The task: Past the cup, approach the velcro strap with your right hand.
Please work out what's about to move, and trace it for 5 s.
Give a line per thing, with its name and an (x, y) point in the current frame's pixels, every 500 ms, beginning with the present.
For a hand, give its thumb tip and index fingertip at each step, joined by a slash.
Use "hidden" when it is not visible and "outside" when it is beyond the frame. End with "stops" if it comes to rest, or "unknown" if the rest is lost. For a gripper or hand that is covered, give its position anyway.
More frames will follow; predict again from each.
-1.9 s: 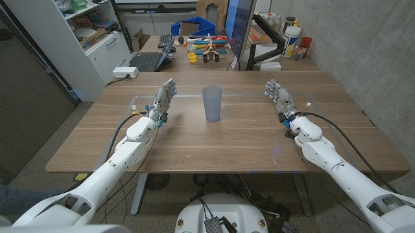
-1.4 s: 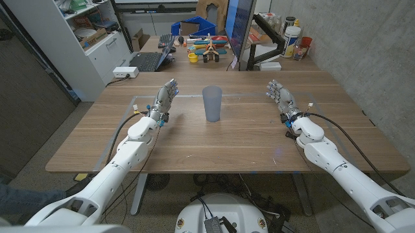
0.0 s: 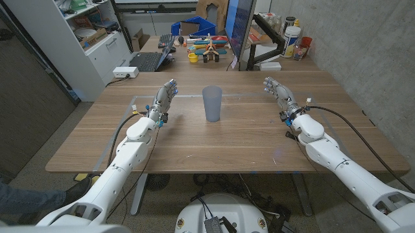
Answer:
right robot hand: (272, 83)/(268, 77) (272, 82)/(268, 77) (273, 82)/(269, 76) (274, 81)/(270, 76) (274, 80)/(271, 75) (275, 79)/(273, 74) (277, 78)/(275, 73) (278, 77)/(276, 73) (280, 77)/(278, 73) stops

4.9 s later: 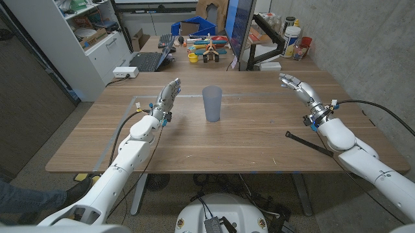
right robot hand: (281, 79)/(279, 74) (283, 81)/(281, 75) (282, 85)/(281, 78) (282, 88)/(281, 80) (281, 90)/(281, 81) (281, 93)/(281, 83) (280, 96)/(280, 85) (280, 100)/(280, 88) (279, 104)/(279, 91) (279, 108)/(279, 94) (280, 112)/(280, 96)

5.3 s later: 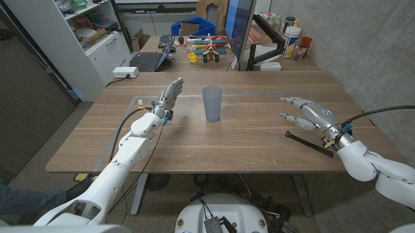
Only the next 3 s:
right robot hand: (280, 114)/(280, 98) (281, 117)/(281, 101) (282, 119)/(282, 104) (282, 122)/(283, 108) (281, 126)/(282, 112) (282, 129)/(282, 115) (283, 130)/(283, 117)

